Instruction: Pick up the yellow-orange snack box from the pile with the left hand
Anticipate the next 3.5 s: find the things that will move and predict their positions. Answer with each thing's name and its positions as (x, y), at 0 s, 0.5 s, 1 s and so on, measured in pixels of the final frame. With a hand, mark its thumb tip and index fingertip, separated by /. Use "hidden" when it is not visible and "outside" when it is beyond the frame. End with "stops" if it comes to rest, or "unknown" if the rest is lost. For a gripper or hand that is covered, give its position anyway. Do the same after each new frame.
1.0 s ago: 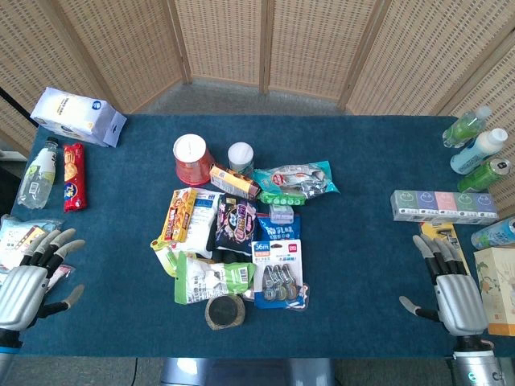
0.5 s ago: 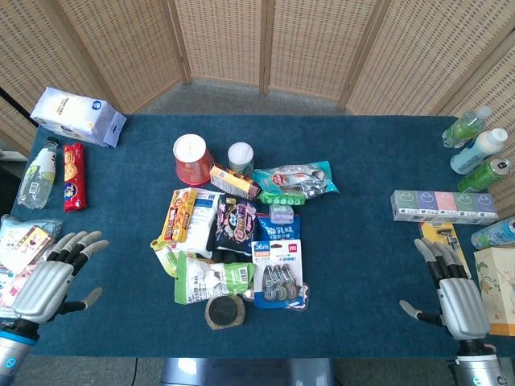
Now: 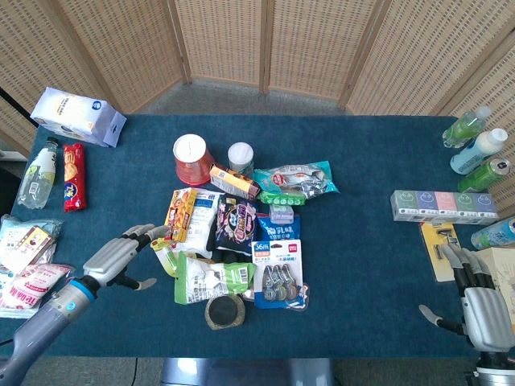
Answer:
yellow-orange snack box: (179, 215) (174, 213) (156, 207) (156, 207) (156, 207) (156, 207) (154, 206) (140, 192)
left robot hand: (155, 281)/(169, 228) (163, 265)/(173, 217) (117, 248)/(115, 202) (92, 240)/(84, 193) (130, 233)/(121, 189) (150, 228)/(142, 188) (149, 228)/(145, 192) (135, 218)/(134, 182)
right robot hand: (420, 306)/(442, 245) (432, 307)/(460, 246) (426, 308)/(453, 246) (422, 310)/(447, 249) (427, 312)/(453, 251) (434, 314)/(463, 254) (440, 317)/(473, 256) (436, 315)/(467, 255)

